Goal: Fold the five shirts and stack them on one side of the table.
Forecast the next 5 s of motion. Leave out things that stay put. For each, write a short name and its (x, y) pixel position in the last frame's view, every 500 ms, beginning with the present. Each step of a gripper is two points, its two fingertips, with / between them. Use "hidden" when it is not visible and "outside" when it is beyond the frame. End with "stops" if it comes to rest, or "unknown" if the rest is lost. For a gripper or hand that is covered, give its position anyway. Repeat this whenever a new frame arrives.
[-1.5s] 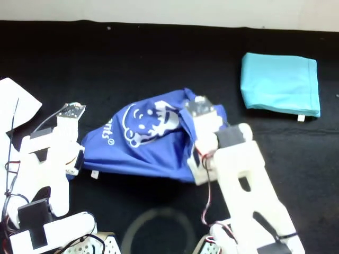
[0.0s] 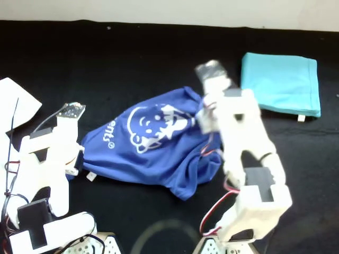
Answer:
blue printed polo shirt: (158, 142) (160, 141) (162, 140) (163, 140) (163, 140) (163, 140) (165, 134) (167, 129) (168, 139) (171, 146) (171, 140)
left gripper: (80, 161)/(77, 160) (80, 161)/(77, 160) (80, 161)/(77, 160) (80, 161)/(77, 160) (80, 161)/(77, 160) (80, 161)/(77, 160) (79, 156)/(76, 154) (79, 152)/(76, 149) (85, 163)/(82, 161) (85, 165)/(82, 162) (85, 161)/(82, 159)
right gripper: (213, 114)/(217, 113) (219, 111)/(226, 110) (225, 107)/(235, 106) (203, 144)/(220, 139) (190, 161)/(209, 153) (189, 165)/(198, 160) (213, 153)/(217, 152) (241, 141)/(245, 141) (232, 168)/(240, 166) (222, 171)/(243, 164) (208, 151)/(225, 146)

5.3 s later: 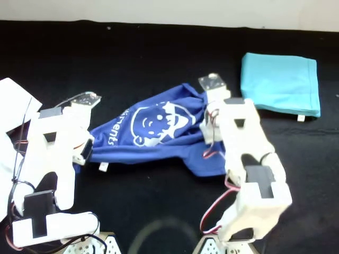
blue printed polo shirt: (171, 131) (172, 131) (172, 131) (170, 130) (168, 129) (166, 133) (165, 134) (166, 134) (166, 134) (166, 129) (172, 115)
left gripper: (86, 156)/(83, 153) (87, 148)/(84, 147) (87, 148)/(84, 147) (87, 149)/(84, 147) (82, 148)/(79, 147) (71, 145)/(68, 144) (68, 144)/(65, 142) (71, 144)/(67, 142) (71, 144)/(68, 143) (74, 144)/(71, 143) (81, 130)/(78, 128)
right gripper: (210, 129)/(226, 125) (215, 117)/(233, 113) (195, 150)/(212, 144) (193, 152)/(208, 146) (196, 145)/(211, 139) (189, 156)/(208, 148) (186, 167)/(204, 157) (185, 176)/(201, 167) (192, 182)/(200, 177) (218, 154)/(222, 153) (253, 99)/(258, 98)

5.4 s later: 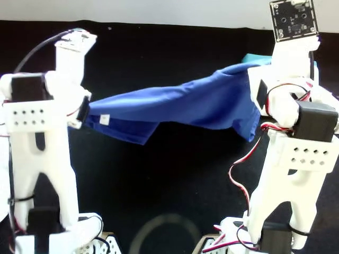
blue printed polo shirt: (193, 105) (195, 112) (197, 118) (196, 120) (193, 121) (192, 122) (191, 121) (190, 121) (189, 121) (187, 123) (188, 124)
left gripper: (82, 110)/(78, 107) (98, 115)/(94, 113) (114, 120)/(110, 119) (115, 117)/(111, 117) (115, 111)/(111, 111) (115, 111)/(111, 111) (114, 108)/(110, 108) (113, 105)/(109, 104) (109, 107)/(104, 106) (104, 126)/(95, 121) (111, 151)/(92, 141)
right gripper: (268, 72)/(274, 72) (269, 82)/(275, 82) (270, 91)/(275, 91) (270, 93)/(275, 93) (264, 98)/(269, 98) (260, 99)/(265, 99) (259, 98)/(264, 98) (259, 98)/(264, 98) (258, 97)/(263, 97) (257, 98)/(262, 97) (255, 105)/(260, 104)

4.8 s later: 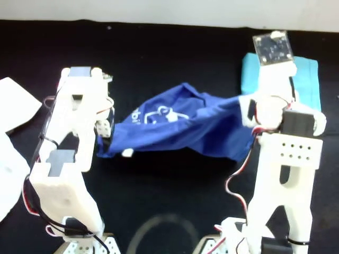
blue printed polo shirt: (188, 124) (187, 125) (185, 125) (185, 124) (184, 124) (185, 125) (185, 128) (183, 133) (184, 132) (185, 125) (186, 118)
left gripper: (106, 149)/(92, 141) (117, 153)/(93, 141) (110, 160)/(86, 149) (109, 145)/(85, 135) (108, 136)/(84, 126) (108, 149)/(86, 137) (109, 166)/(89, 154) (115, 191)/(98, 182) (116, 179)/(111, 177) (105, 153)/(101, 151) (95, 127)/(91, 125)
right gripper: (256, 103)/(261, 102) (253, 108)/(258, 107) (253, 107)/(258, 106) (253, 107)/(258, 106) (253, 107)/(258, 106) (253, 107)/(258, 106) (253, 107)/(258, 106) (253, 107)/(258, 106) (254, 105)/(259, 104) (257, 98)/(263, 97) (260, 91)/(266, 90)

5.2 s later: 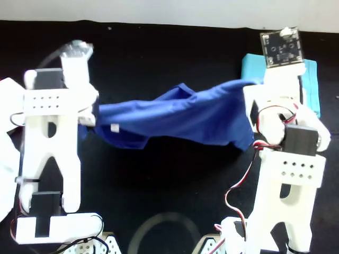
blue printed polo shirt: (186, 115) (188, 98) (186, 86) (182, 103) (188, 142) (186, 164) (168, 138) (154, 120) (157, 131) (161, 133) (164, 141)
left gripper: (90, 115)/(86, 113) (74, 86)/(70, 84) (59, 69)/(54, 68) (45, 86)/(39, 84) (31, 117)/(25, 116) (33, 132)/(26, 132) (48, 99)/(43, 99) (62, 80)/(58, 79) (71, 104)/(68, 103) (77, 131)/(73, 129) (78, 158)/(74, 156)
right gripper: (261, 88)/(268, 87) (288, 47)/(298, 46) (316, 11)/(330, 10) (313, 29)/(329, 29) (328, 109)/(334, 113) (332, 122)/(338, 122) (275, 67)/(281, 66) (228, 33)/(233, 33) (218, 62)/(222, 61) (223, 70)/(227, 69) (230, 113)/(234, 112)

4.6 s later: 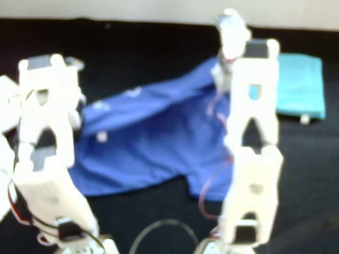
blue printed polo shirt: (162, 133) (164, 142) (165, 147) (165, 148) (165, 148) (164, 148) (164, 148) (163, 148) (163, 148) (163, 147) (163, 144)
left gripper: (77, 134)/(74, 133) (78, 162)/(74, 160) (80, 175)/(72, 172) (83, 168)/(67, 161) (86, 160)/(61, 151) (81, 147)/(58, 141) (75, 134)/(55, 131) (73, 129)/(54, 126) (85, 146)/(64, 140) (85, 143)/(67, 137) (84, 132)/(66, 127)
right gripper: (224, 70)/(228, 69) (230, 120)/(235, 119) (233, 149)/(240, 148) (229, 149)/(244, 145) (226, 148)/(248, 142) (218, 130)/(238, 124) (210, 111)/(229, 106) (209, 99)/(227, 95) (212, 101)/(230, 96) (212, 107)/(229, 102) (210, 109)/(227, 105)

